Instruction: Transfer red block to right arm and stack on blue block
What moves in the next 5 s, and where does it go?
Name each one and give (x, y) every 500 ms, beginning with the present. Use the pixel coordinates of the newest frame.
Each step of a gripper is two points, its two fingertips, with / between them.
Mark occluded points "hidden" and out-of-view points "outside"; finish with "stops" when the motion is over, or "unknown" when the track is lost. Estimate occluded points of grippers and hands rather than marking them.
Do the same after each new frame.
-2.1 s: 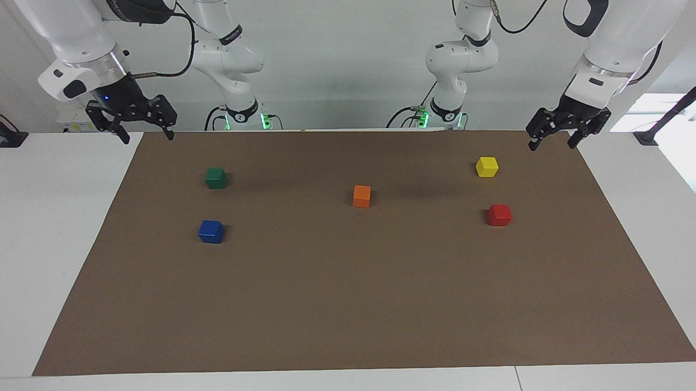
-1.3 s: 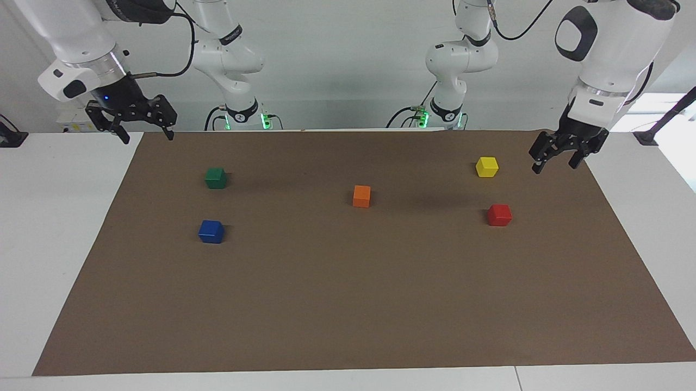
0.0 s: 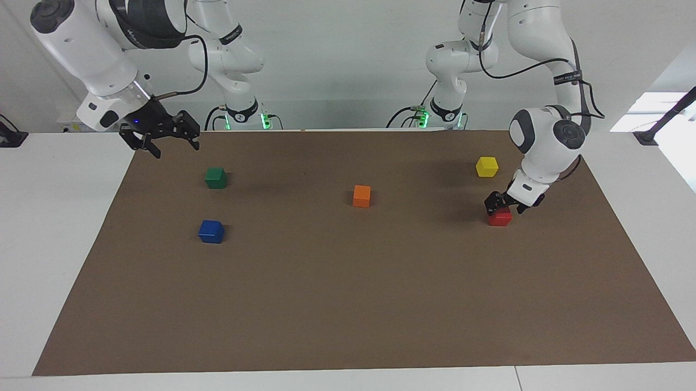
red block: (499, 215) (499, 215) (502, 199) (476, 170) (429, 154) (381, 147) (356, 144) (342, 141) (340, 142) (340, 143) (334, 147)
robot's left gripper: (490, 214)/(518, 212) (486, 219)/(513, 217) (495, 205)/(510, 203) (469, 171)/(477, 164) (422, 158)/(423, 144) (379, 158)/(377, 143) (348, 147)/(345, 133) (341, 150)/(337, 137) (340, 152)/(336, 139) (340, 152)/(337, 139) (372, 151)/(363, 127)
robot's right gripper: (160, 155)/(196, 147) (203, 176)/(230, 161) (236, 192)/(250, 172) (269, 186)/(271, 161) (304, 169)/(294, 143) (330, 153)/(312, 128) (340, 158)/(321, 135) (353, 154)/(332, 132) (355, 149)/(338, 131) (356, 145)/(342, 131) (357, 148)/(345, 134)

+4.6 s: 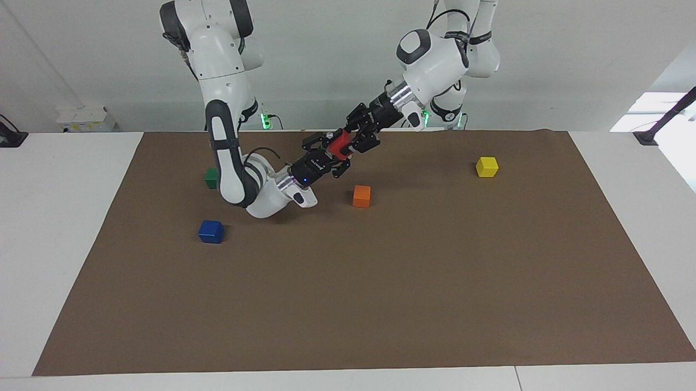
red block: (340, 143) (331, 149) (321, 154) (277, 160) (227, 184) (201, 205) (202, 217) (201, 222) stops
robot's left gripper: (341, 153)/(337, 138) (399, 149)/(390, 125) (476, 157)/(474, 138) (540, 164)/(551, 149) (534, 160)/(561, 149) (535, 169)/(566, 160) (523, 163)/(555, 154) (522, 162)/(555, 154) (526, 161)/(558, 154) stops
robot's right gripper: (356, 145)/(343, 131) (356, 148)/(345, 134) (333, 157)/(329, 140) (281, 167)/(288, 151) (218, 192)/(234, 181) (194, 210)/(214, 207) (192, 217)/(211, 218) (196, 225)/(214, 226) stops

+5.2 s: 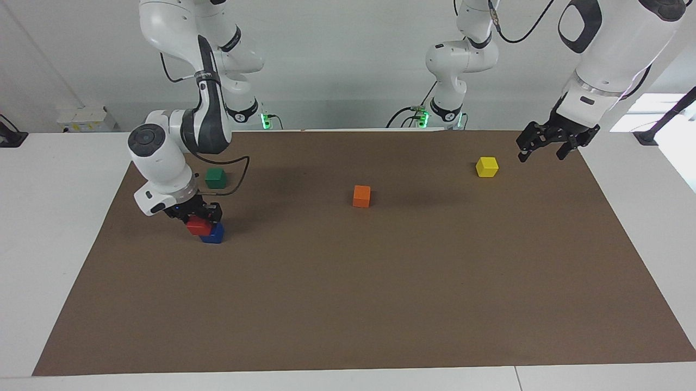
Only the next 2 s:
robot's right gripper: (189, 223)/(213, 225) (174, 209)/(209, 209) (155, 175)/(195, 173) (141, 136)/(182, 135) (141, 137)/(180, 135)

